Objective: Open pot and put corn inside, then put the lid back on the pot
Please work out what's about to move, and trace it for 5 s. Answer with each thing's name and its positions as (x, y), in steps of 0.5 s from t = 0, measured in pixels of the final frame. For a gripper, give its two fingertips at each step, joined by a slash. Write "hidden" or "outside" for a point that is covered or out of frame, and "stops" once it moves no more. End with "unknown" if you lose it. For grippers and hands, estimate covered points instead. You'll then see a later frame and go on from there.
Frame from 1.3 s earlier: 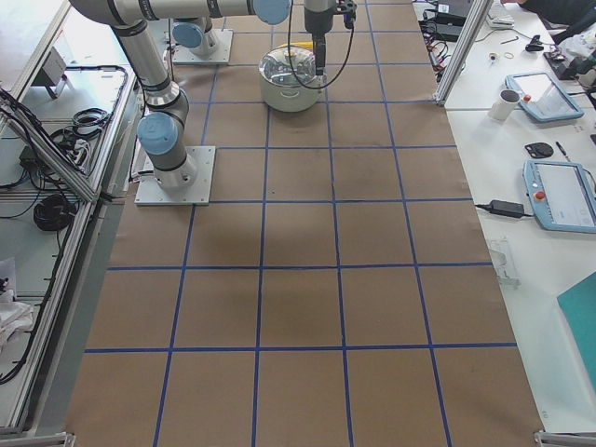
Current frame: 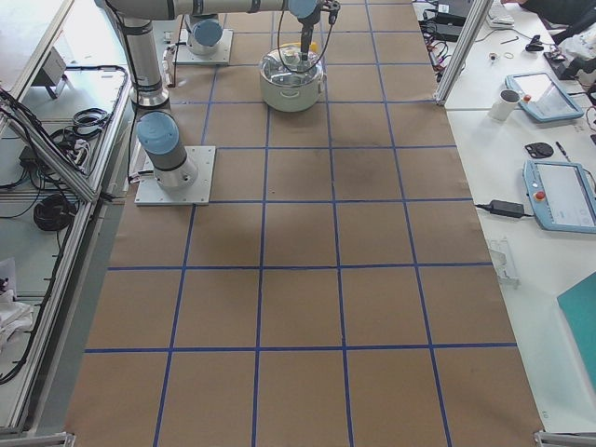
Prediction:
glass pot lid: (291, 66) (291, 66) (291, 66) (291, 66) (300, 61) (310, 55) (307, 62) (304, 67) (300, 68) (296, 70) (294, 71)
yellow corn cob: (297, 47) (297, 47) (297, 47) (297, 47) hidden hidden hidden hidden hidden (309, 22) (305, 30)
right gripper: (304, 61)/(304, 56) (300, 61)/(300, 57) (295, 61)/(295, 57) (292, 61)/(292, 58) (299, 57)/(299, 54) (307, 53)/(307, 50) (307, 58)/(307, 55) (305, 62)/(305, 59) (302, 64)/(302, 61) stops
left gripper: (305, 35)/(305, 32) (304, 40)/(304, 36) (303, 45)/(303, 41) (302, 48)/(302, 45) (304, 34)/(304, 31) (307, 18)/(307, 14) (308, 15)/(308, 11) (309, 15)/(309, 11) (309, 19)/(309, 15) (308, 24)/(308, 20) (305, 33)/(305, 29)

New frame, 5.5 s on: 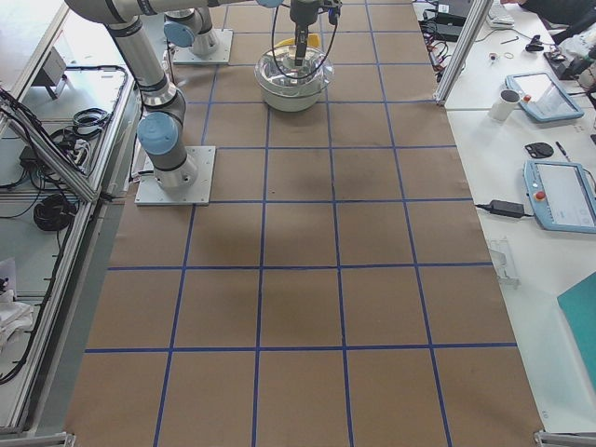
glass pot lid: (294, 71) (294, 71) (294, 70) (294, 69) (294, 65) (293, 52) (294, 54) (295, 58) (293, 61) (292, 64) (291, 66)
yellow corn cob: (298, 42) (294, 68) (293, 76) (293, 79) stops
right gripper: (298, 66)/(298, 63) (298, 66)/(298, 63) (298, 66)/(298, 63) (297, 65)/(297, 62) (297, 60)/(297, 58) (295, 48)/(295, 46) (295, 50)/(295, 47) (295, 54)/(295, 52) (294, 57)/(294, 54) (292, 60)/(292, 57) (292, 62)/(292, 59)
left gripper: (300, 44)/(300, 40) (296, 68)/(296, 64) (297, 64)/(297, 60) (299, 53)/(299, 48) (300, 45)/(300, 40) outside outside outside outside outside outside

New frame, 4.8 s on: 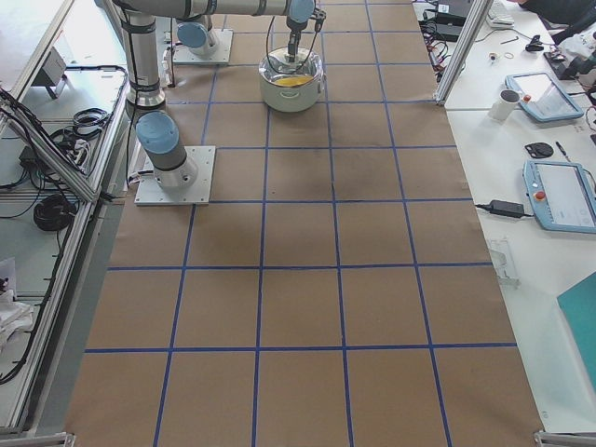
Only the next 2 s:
right gripper: (292, 61)/(292, 59) (292, 62)/(292, 58) (292, 62)/(292, 58) (302, 61)/(301, 56) (310, 60)/(309, 55)

